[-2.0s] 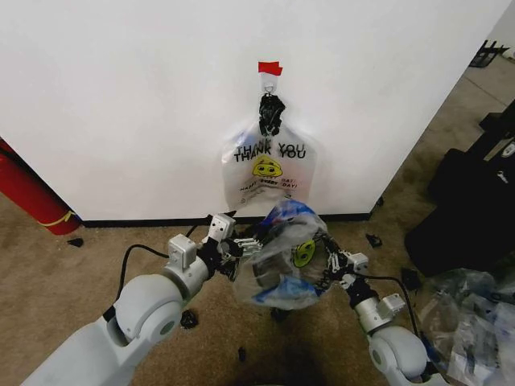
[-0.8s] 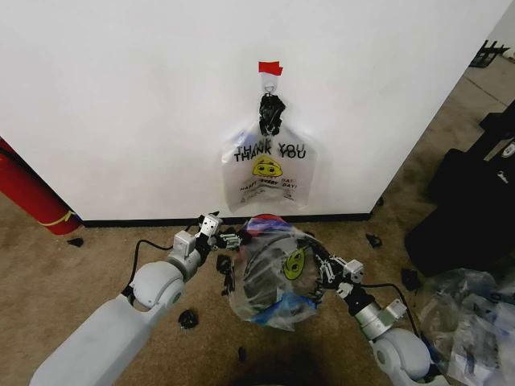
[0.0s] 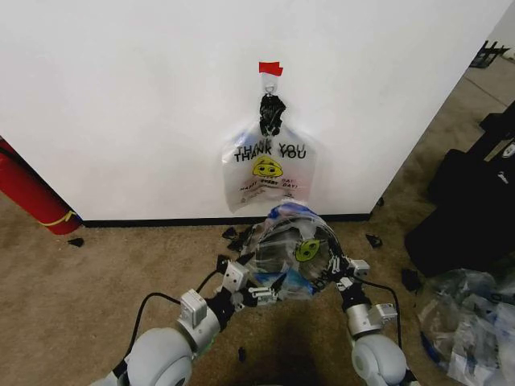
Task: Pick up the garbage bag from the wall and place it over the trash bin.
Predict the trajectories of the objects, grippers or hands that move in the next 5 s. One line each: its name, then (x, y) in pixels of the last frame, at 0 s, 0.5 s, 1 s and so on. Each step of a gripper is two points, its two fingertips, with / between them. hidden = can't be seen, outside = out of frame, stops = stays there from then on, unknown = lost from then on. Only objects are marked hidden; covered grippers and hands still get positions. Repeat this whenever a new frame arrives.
red trash bin with black rim: (295, 249) (292, 240) (291, 237) (292, 241) (293, 245) (296, 246) (301, 242) (298, 244) (292, 246) (287, 249) (284, 250)
robot's left gripper: (254, 255)/(283, 274) (256, 269)/(276, 284) (260, 280)/(265, 284) (264, 283)/(264, 283) (243, 269)/(243, 270) (240, 266)/(244, 270) (234, 261)/(247, 280) (238, 242)/(266, 256) (261, 250)/(277, 254) (277, 251)/(277, 251) (287, 244)/(287, 244)
robot's right gripper: (330, 241)/(330, 241) (328, 233)/(328, 233) (329, 230)/(329, 230) (337, 235)/(337, 235) (335, 245)/(334, 245) (324, 249)/(324, 249) (333, 245)/(333, 245) (329, 242)/(329, 242) (320, 244)/(320, 244) (319, 242)/(319, 242) (317, 240)/(317, 240)

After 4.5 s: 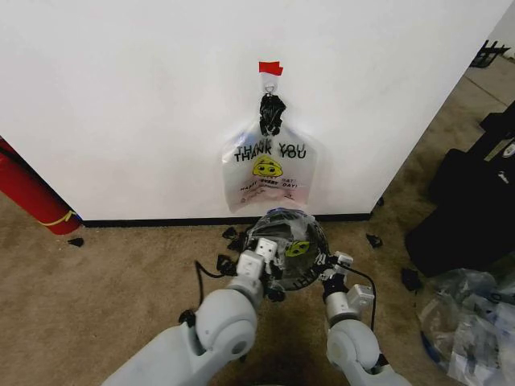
translucent smiley garbage bag: (286, 249) (281, 250) (276, 251) (270, 253) (274, 251) (277, 249) (279, 248) (275, 248) stops
red trash bin with black rim: (287, 249) (284, 250) (280, 251) (277, 252) (279, 250) (281, 249) (281, 247) (279, 248) stops
robot's left gripper: (277, 251)/(277, 251) (287, 244)/(287, 244) (279, 238)/(279, 239) (273, 236)/(273, 236) (281, 236)/(282, 236) (286, 247)/(287, 247) (273, 249)/(273, 249) (267, 234)/(268, 234) (292, 236)/(292, 236) (289, 236)/(289, 236) (293, 225)/(293, 225)

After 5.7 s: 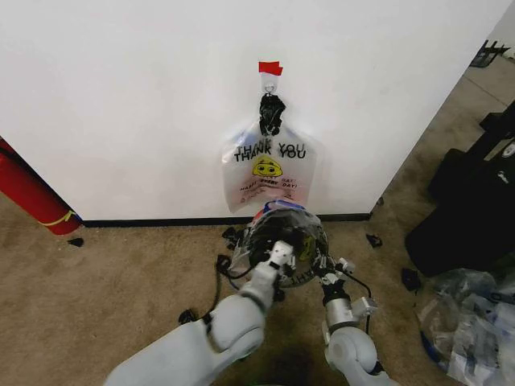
translucent smiley garbage bag: (280, 244) (285, 242) (285, 242) (285, 242) (285, 242) (286, 244) (286, 246) (283, 250) (282, 255) (287, 253) (291, 247)
red trash bin with black rim: (286, 243) (291, 240) (289, 240) (286, 241) (286, 241) (290, 241) (291, 242) (287, 245) (285, 251) (292, 248) (297, 244)
robot's left gripper: (291, 241)/(293, 243) (229, 236)/(248, 245) (206, 257)/(234, 271) (213, 248)/(240, 261) (220, 247)/(245, 262) (207, 260)/(231, 278) (211, 251)/(235, 267) (195, 231)/(221, 246) (221, 199)/(244, 217) (189, 215)/(214, 229) (213, 268)/(240, 279)
robot's right gripper: (318, 242)/(318, 241) (321, 242)/(321, 242) (320, 239)/(320, 239) (315, 244)/(315, 244) (315, 246)/(315, 245) (323, 240)/(323, 240) (320, 242)/(320, 242) (320, 240)/(320, 240) (312, 245)/(312, 245) (321, 240)/(321, 240) (329, 245)/(329, 245)

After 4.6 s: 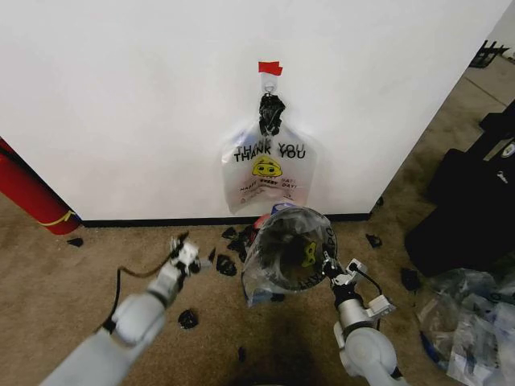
translucent smiley garbage bag: (288, 253) (291, 246) (287, 247) (283, 248) (283, 253) (281, 260) stops
red trash bin with black rim: (294, 248) (298, 243) (289, 245) (284, 246) (286, 251) (283, 259) (280, 263) stops
robot's left gripper: (189, 230)/(213, 245) (216, 271)/(243, 281) (214, 262)/(240, 272) (217, 267)/(242, 283) (218, 266)/(242, 288) (232, 271)/(250, 302) (226, 268)/(245, 296) (210, 238)/(235, 259) (168, 203)/(202, 205) (153, 199)/(192, 200) (153, 204)/(191, 204)
robot's right gripper: (324, 245)/(324, 245) (329, 244)/(329, 244) (318, 250)/(318, 250) (316, 254)/(316, 254) (317, 261)/(317, 261) (312, 256)/(312, 256) (312, 259)/(304, 252) (328, 250)/(307, 236) (378, 220)/(340, 226) (404, 230)/(360, 232) (402, 229)/(359, 229)

